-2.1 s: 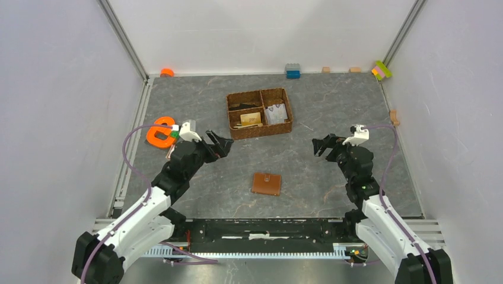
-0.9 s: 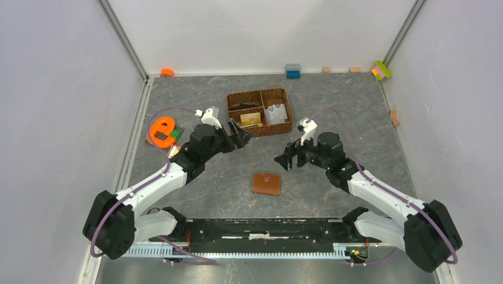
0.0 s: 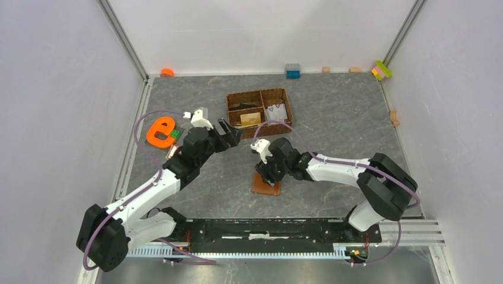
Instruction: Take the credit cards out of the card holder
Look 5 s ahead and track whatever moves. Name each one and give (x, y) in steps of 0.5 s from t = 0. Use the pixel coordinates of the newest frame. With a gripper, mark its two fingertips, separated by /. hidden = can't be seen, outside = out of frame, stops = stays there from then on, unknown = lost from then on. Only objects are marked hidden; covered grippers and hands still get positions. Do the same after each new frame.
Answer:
brown leather card holder: (266, 184) (266, 183) (267, 182) (267, 178) (267, 176) (267, 176) (264, 174) (260, 173) (255, 175) (255, 175) (259, 174)
robot's left gripper: (224, 136)/(241, 130) (225, 137)/(242, 132) (225, 138)/(242, 133) (225, 138)/(242, 133) (230, 141)/(247, 136) (230, 141)/(247, 136) (230, 142)/(247, 137) (230, 142)/(247, 137) (232, 143)/(249, 138) (219, 139)/(237, 132) (216, 142)/(234, 133)
robot's right gripper: (264, 179)/(271, 170) (270, 168)/(270, 167) (266, 180)/(275, 169) (270, 172)/(271, 171) (271, 170)/(285, 158) (266, 175)/(278, 164) (265, 171)/(272, 165) (271, 165)/(272, 164) (264, 171)/(275, 162) (256, 176)/(267, 166) (259, 165)/(259, 164)

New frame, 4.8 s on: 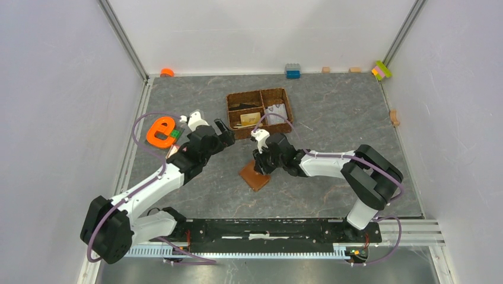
brown leather card holder: (255, 176) (266, 172) (278, 169) (285, 166) stops
robot's left gripper: (215, 141)/(232, 132) (222, 143)/(240, 136) (241, 148)/(256, 143) (259, 155)/(273, 153) (264, 165)/(277, 164) (266, 163)/(278, 161) (268, 162)/(279, 161) (271, 162)/(279, 161) (272, 162)/(278, 162) (273, 163)/(274, 163) (272, 159)/(272, 159)
robot's right gripper: (256, 168)/(259, 165) (270, 162)/(270, 162) (294, 157)/(294, 157) (287, 160)/(301, 158) (286, 160)/(298, 156) (289, 160)/(297, 157) (289, 162)/(301, 158) (288, 161)/(293, 159) (291, 160)/(291, 160) (288, 162)/(290, 161) (282, 168)/(294, 162)

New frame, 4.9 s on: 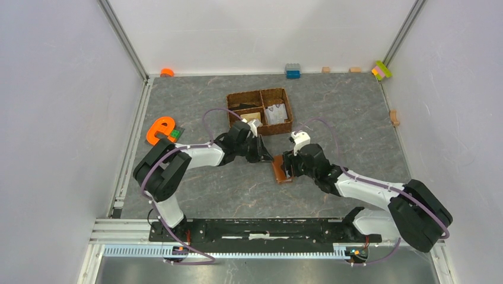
brown leather card holder: (284, 169) (283, 168) (282, 167) (283, 168) (282, 167) (283, 166) (282, 167) (282, 166) (283, 164) hidden (292, 155)
robot's right gripper: (282, 166)/(295, 160) (284, 164)/(291, 160) (295, 159)/(298, 158) (284, 164)/(289, 160) (283, 163)/(286, 161) (287, 160)/(287, 160) (287, 163)/(293, 160) (282, 164)/(292, 158) (285, 160)/(287, 158) (285, 156)/(287, 156) (298, 151)/(298, 151)

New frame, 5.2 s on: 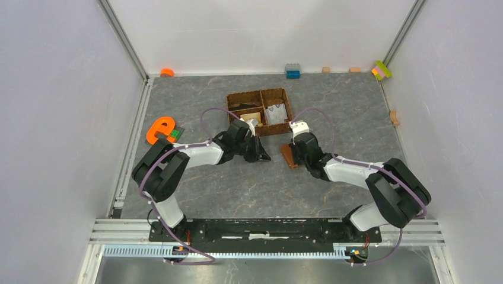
brown leather card holder: (292, 155) (291, 154) (292, 154) (287, 155) (281, 158) (276, 159) (277, 159) (276, 159) (277, 158) stops
robot's right gripper: (295, 153)/(295, 153) (292, 158)/(292, 158) (291, 156)/(310, 151) (285, 159)/(298, 155) (283, 160)/(287, 159) (281, 160)/(284, 159) (278, 164)/(287, 160) (278, 161)/(289, 156) (279, 154)/(285, 151) (284, 150)/(284, 150) (285, 155)/(285, 155)

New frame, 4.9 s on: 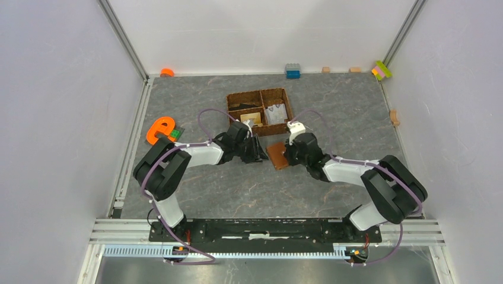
robot's left gripper: (263, 160)/(267, 159) (262, 161)/(269, 159) (258, 152)/(264, 151) (254, 149)/(260, 148) (252, 144)/(257, 143) (252, 146)/(258, 145) (256, 150)/(262, 149) (260, 154)/(266, 153) (262, 155)/(268, 154) (268, 159)/(275, 157) (273, 159)/(274, 159)
robot's right gripper: (286, 154)/(286, 154) (282, 157)/(290, 154) (282, 149)/(301, 143) (285, 143)/(304, 139) (283, 149)/(302, 143) (281, 150)/(297, 143) (286, 151)/(297, 146) (286, 152)/(297, 149) (286, 152)/(287, 152) (284, 155)/(284, 155) (282, 158)/(288, 157)

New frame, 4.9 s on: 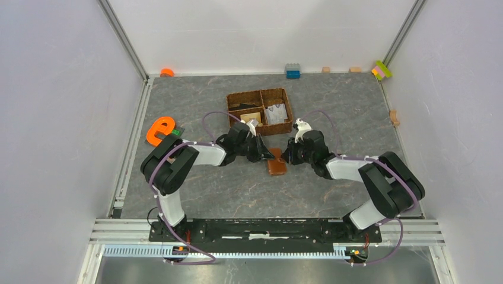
robot's right gripper: (282, 156)/(284, 155) (280, 164)/(290, 159) (277, 161)/(285, 156) (280, 155)/(283, 153) (294, 155)/(296, 154) (288, 159)/(299, 156) (282, 159)/(294, 152) (287, 154)/(289, 153) (289, 152)/(289, 152) (285, 157)/(293, 153) (285, 153)/(294, 149)

